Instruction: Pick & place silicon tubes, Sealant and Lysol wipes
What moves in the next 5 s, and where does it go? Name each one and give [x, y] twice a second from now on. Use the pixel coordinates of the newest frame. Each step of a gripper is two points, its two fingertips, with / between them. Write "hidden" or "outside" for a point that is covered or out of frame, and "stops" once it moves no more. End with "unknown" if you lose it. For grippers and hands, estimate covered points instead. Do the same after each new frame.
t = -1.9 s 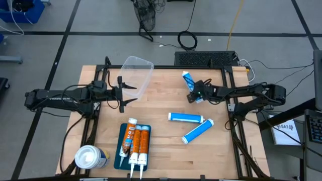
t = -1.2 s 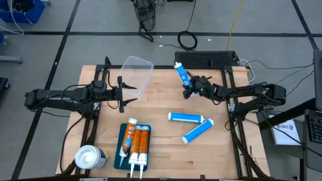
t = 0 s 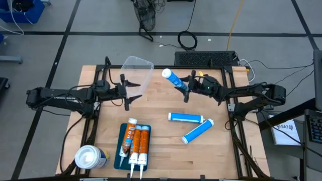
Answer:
blue silicone tube with white cap: [176, 80] [171, 80] [166, 79] [161, 79] [155, 79] [147, 82] [139, 84] [132, 77] [126, 73] [127, 79] [130, 79]
robot's left gripper: [141, 85]/[143, 95] [142, 80]/[144, 89] [142, 76]/[145, 85] [143, 75]/[146, 84] [143, 76]/[146, 84] [143, 76]/[146, 84] [144, 77]/[146, 85] [141, 76]/[143, 83] [128, 65]/[133, 71] [130, 70]/[134, 75] [132, 71]/[137, 75]
robot's right gripper: [174, 85]/[176, 78] [169, 85]/[171, 78] [165, 85]/[166, 78] [163, 83]/[164, 76] [152, 84]/[153, 77] [144, 89]/[144, 82] [142, 92]/[142, 84] [142, 92]/[142, 85] [145, 95]/[145, 87] stops

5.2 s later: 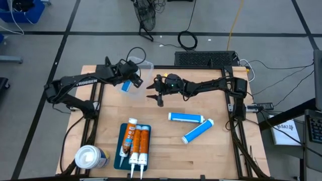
blue silicone tube with white cap: [198, 131] [198, 131] [198, 131] [198, 131] [198, 131] [198, 131] [198, 131] [198, 130] [197, 131] [193, 132] [188, 127]
robot's left gripper: [132, 71]/[137, 75] [130, 68]/[139, 75] [147, 74]/[149, 85] [144, 79]/[145, 91] [141, 91]/[140, 104] [140, 90]/[139, 103] [139, 87]/[138, 101] stops
robot's right gripper: [146, 95]/[146, 88] [147, 96]/[147, 89] [147, 96]/[147, 89] [164, 108]/[163, 101] [180, 129]/[178, 120] [192, 140]/[190, 131] [202, 135]/[200, 126] [201, 134]/[199, 126] [200, 134]/[199, 127] [196, 136]/[196, 129] [193, 137]/[193, 130]

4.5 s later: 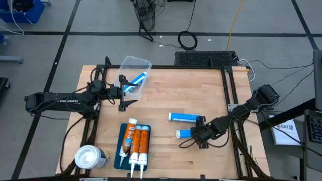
blue silicone tube with white cap: [193, 133] [188, 127] [183, 120] [179, 114] [175, 106] [172, 99] [166, 95] [161, 95] stops
robot's left gripper: [139, 86]/[139, 100] [139, 86]/[139, 100] [139, 86]/[139, 100] [139, 86]/[139, 100] [138, 81]/[140, 94] [140, 83]/[142, 96] [146, 83]/[148, 95] [156, 85]/[156, 98] [165, 89]/[164, 102] [167, 89]/[166, 102] [167, 90]/[166, 102]
robot's right gripper: [196, 136]/[195, 129] [193, 137]/[192, 130] [186, 126]/[186, 118] [182, 116]/[183, 109] [175, 106]/[175, 99] [172, 100]/[172, 92] [163, 97]/[163, 89] [159, 98]/[159, 90] stops

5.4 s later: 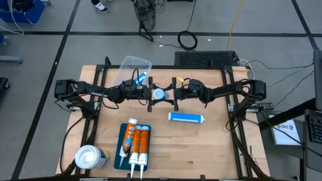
blue silicone tube with white cap: [161, 95] [150, 86] [139, 80] [133, 79] [127, 79] [121, 79] [117, 73] [125, 86] [124, 84] [114, 65] [125, 67]
robot's left gripper: [166, 90]/[166, 98] [157, 80]/[158, 88] [138, 69]/[143, 76] [130, 70]/[135, 77] [108, 60]/[115, 66] [123, 73]/[127, 80] [116, 63]/[121, 69] [134, 80]/[133, 87] [128, 83]/[127, 92] [118, 58]/[122, 65] [125, 61]/[130, 67]
robot's right gripper: [160, 99]/[159, 91] [159, 95]/[160, 86] [160, 91]/[162, 83] [169, 94]/[170, 86] [184, 89]/[187, 81] stops

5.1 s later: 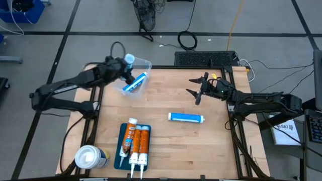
blue silicone tube with white cap: [127, 68] [134, 74] [137, 79] stops
robot's left gripper: [127, 62]/[132, 68] [134, 70]/[139, 74] [136, 74]/[141, 79] [135, 74]/[140, 79] [135, 73]/[142, 79] [140, 71]/[146, 79] [150, 83]/[149, 95] [151, 95]/[147, 107] [136, 83]/[136, 95] stops
robot's right gripper: [186, 88]/[188, 80] [186, 88]/[188, 80] [186, 88]/[188, 80] [186, 88]/[188, 80] [186, 88]/[188, 80] [186, 88]/[188, 80] [186, 88]/[188, 80] [186, 88]/[188, 80] [184, 100]/[185, 91] [183, 115]/[184, 106] [184, 121]/[185, 113]

